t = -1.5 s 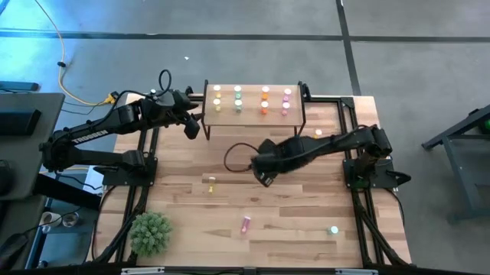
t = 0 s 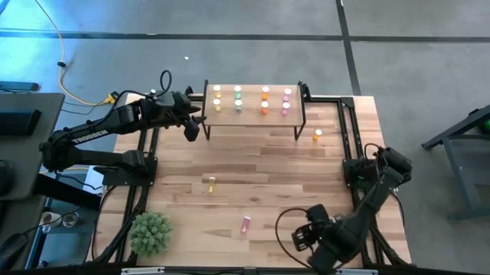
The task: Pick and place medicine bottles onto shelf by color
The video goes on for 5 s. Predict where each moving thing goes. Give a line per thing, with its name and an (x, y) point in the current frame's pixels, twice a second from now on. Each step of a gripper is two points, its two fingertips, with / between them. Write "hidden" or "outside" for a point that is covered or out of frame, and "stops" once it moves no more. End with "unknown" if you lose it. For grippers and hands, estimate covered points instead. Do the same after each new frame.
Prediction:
green medicine bottle: hidden hidden (332, 230) (332, 230) (332, 230) (332, 230) (332, 230) (330, 229) (325, 226) (319, 218) (318, 215)
robot's right gripper: (305, 229)/(313, 226) (311, 246)/(319, 243) (319, 254)/(327, 250) (336, 248)/(343, 243) (337, 248)/(344, 242) (331, 246)/(339, 239) (329, 245)/(339, 238) (326, 237)/(337, 231) (323, 232)/(333, 228) (319, 226)/(325, 224) (319, 229)/(326, 226)

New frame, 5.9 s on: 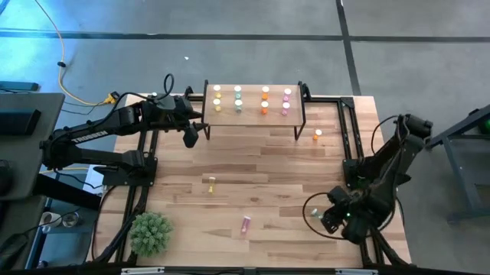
green medicine bottle: (318, 215) hidden hidden hidden hidden hidden (247, 169) (237, 140) (232, 123) (230, 116) (230, 114)
robot's left gripper: (204, 116)/(208, 125) (202, 120)/(206, 128) (202, 120)/(206, 128) (202, 120)/(206, 128) (204, 125)/(207, 133) (206, 137)/(207, 145) (207, 137)/(207, 147) (216, 130)/(215, 142) (228, 121)/(227, 135) (233, 110)/(234, 124) (232, 109)/(234, 118)
robot's right gripper: (325, 215)/(331, 210) (319, 215)/(325, 209) (320, 219)/(325, 213) (321, 222)/(325, 217) (309, 225)/(311, 222) (273, 213)/(275, 211) (244, 178)/(246, 176) (233, 147)/(235, 144) (227, 128)/(229, 124) (228, 122)/(230, 118) (227, 122)/(229, 118)

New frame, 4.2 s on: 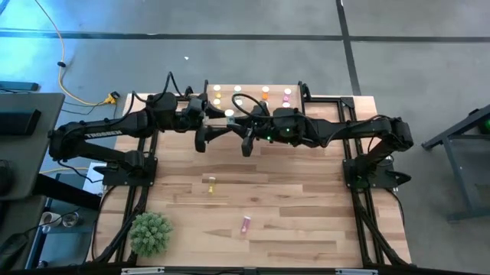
green medicine bottle: (230, 118) (230, 116) (230, 113) (230, 113) (230, 113) (229, 112) (231, 114) (236, 111) stops
robot's left gripper: (231, 117)/(231, 130) (232, 107)/(234, 119) (233, 110)/(234, 117) (233, 111)/(233, 116) (233, 110)/(233, 116) (228, 109)/(230, 114) (232, 113)/(233, 118) (238, 109)/(240, 114) stops
robot's right gripper: (227, 124)/(229, 120) (227, 123)/(229, 119) (227, 121)/(229, 118) (227, 122)/(229, 118) (229, 125)/(233, 117) (243, 120)/(248, 112) (243, 100)/(248, 91) (238, 106)/(240, 97) (235, 112)/(238, 103) stops

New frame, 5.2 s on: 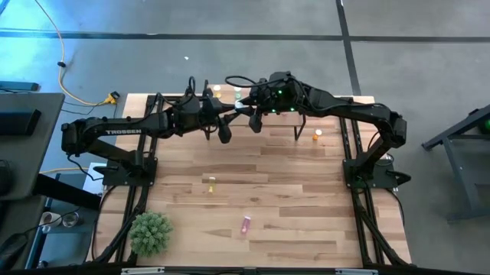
robot's left gripper: (239, 107)/(241, 112) (235, 105)/(240, 116) (221, 95)/(227, 106) (214, 90)/(220, 101) stops

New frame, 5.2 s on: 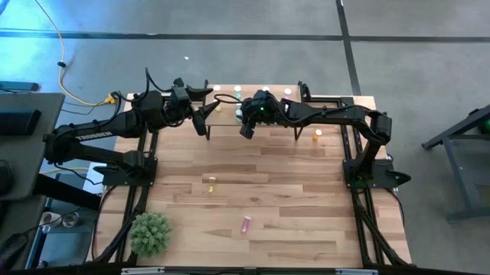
robot's left gripper: (214, 90)/(220, 101) (214, 90)/(220, 101) (214, 90)/(220, 101) (214, 90)/(220, 101) (214, 92)/(220, 104) (214, 93)/(220, 104) (208, 104)/(214, 113) (201, 135)/(208, 142) (203, 155)/(211, 162) (205, 173)/(212, 181) (204, 180)/(212, 187)
robot's right gripper: (237, 116)/(240, 110) (237, 118)/(240, 112) (238, 115)/(241, 109) (237, 117)/(240, 111) (236, 119)/(240, 111) (236, 115)/(241, 106) (240, 117)/(245, 108) (240, 116)/(244, 107) (239, 116)/(245, 108) (239, 120)/(246, 113) (237, 129)/(243, 121)

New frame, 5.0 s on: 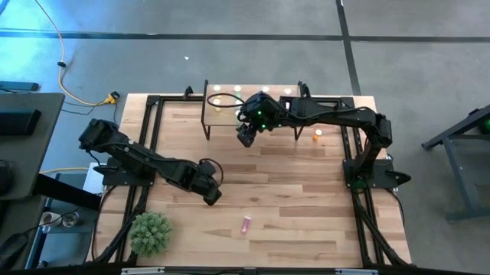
yellow medicine bottle: hidden hidden hidden hidden hidden (219, 183) (222, 167) (225, 151) (225, 154) (225, 157) (224, 162)
robot's left gripper: (204, 180)/(212, 187) (205, 183)/(212, 191) (205, 183)/(212, 191) (206, 185)/(211, 191) (208, 187)/(210, 191) (212, 185)/(215, 189) (219, 170)/(220, 175) (222, 157)/(224, 161) (230, 155)/(230, 160) (228, 161)/(228, 168) (227, 164)/(227, 171)
robot's right gripper: (237, 129)/(243, 121) (237, 135)/(242, 127) (238, 136)/(243, 127) (238, 136)/(243, 127) (239, 135)/(245, 126) (239, 138)/(245, 130) (232, 139)/(235, 130) (229, 132)/(231, 122) (239, 151)/(241, 138) (238, 172)/(239, 158) (224, 171)/(227, 156)

